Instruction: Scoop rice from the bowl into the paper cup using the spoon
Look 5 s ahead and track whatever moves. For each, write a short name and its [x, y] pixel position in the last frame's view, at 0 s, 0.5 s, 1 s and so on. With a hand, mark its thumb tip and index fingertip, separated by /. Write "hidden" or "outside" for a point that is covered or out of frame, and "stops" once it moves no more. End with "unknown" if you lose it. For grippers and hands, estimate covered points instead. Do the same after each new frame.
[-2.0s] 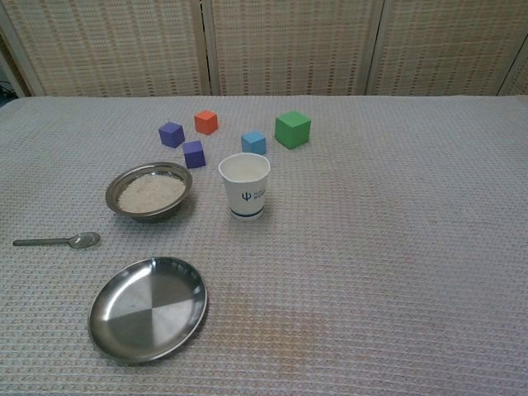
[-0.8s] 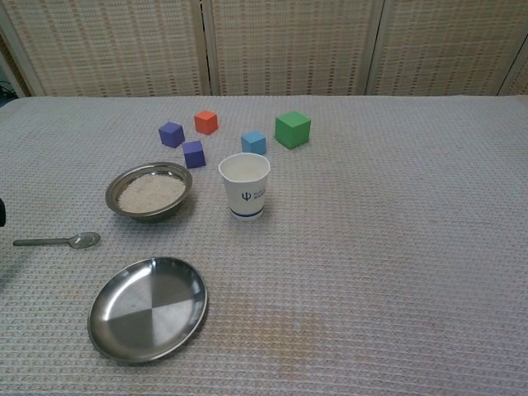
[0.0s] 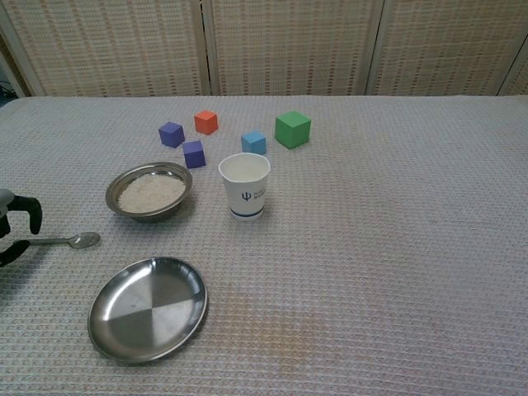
clear plastic spoon: [63, 241] [63, 241] [63, 241] [63, 241] [63, 241] [62, 239] [65, 227] [89, 189] [115, 167] [121, 175] [117, 187]
left robot hand: [29, 243]/[35, 233] [36, 245]/[42, 236] [36, 244]/[41, 236] [36, 245]/[40, 239] [36, 245]/[40, 238] [35, 241]/[38, 235] [38, 228]/[41, 222] [60, 186]/[63, 180] [84, 161]/[88, 155] [91, 167]/[95, 161] [88, 182]/[93, 175]

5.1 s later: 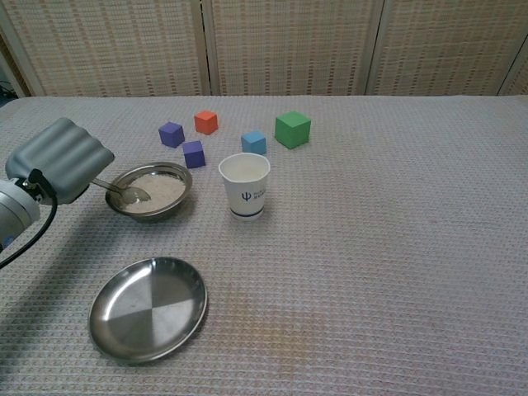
clear plastic spoon: [116, 189] [122, 190] [119, 174] [135, 167] [184, 159] [208, 154] [215, 149] [215, 152] [216, 153] [223, 157] [228, 150]
left robot hand: [87, 185]/[92, 178] [95, 185]/[99, 179] [91, 173]/[95, 168] [108, 169]/[110, 164] [155, 162]/[157, 157] [176, 156]/[178, 151] [185, 148]/[187, 143] [183, 145]/[187, 139] [185, 141]/[190, 134] [195, 143]/[200, 136] [200, 134]/[205, 127]

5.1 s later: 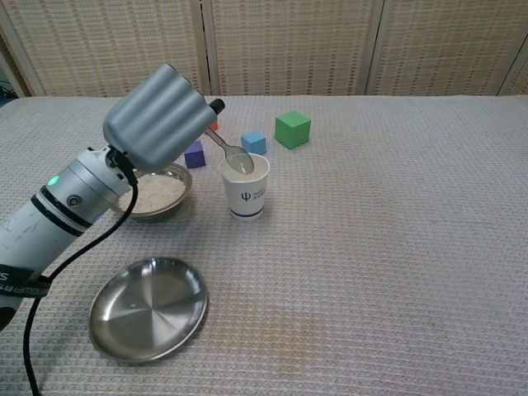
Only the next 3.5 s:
clear plastic spoon: [229, 149] [228, 155] [228, 144] [209, 118] [156, 172] [130, 248] [129, 280] [130, 285]
left robot hand: [200, 133]/[205, 126] [206, 136]/[211, 129] [204, 124]/[209, 116] [177, 101]/[182, 93] [125, 161]/[131, 152] [99, 232]/[106, 225] [92, 265]/[121, 241] [69, 244]/[105, 195]

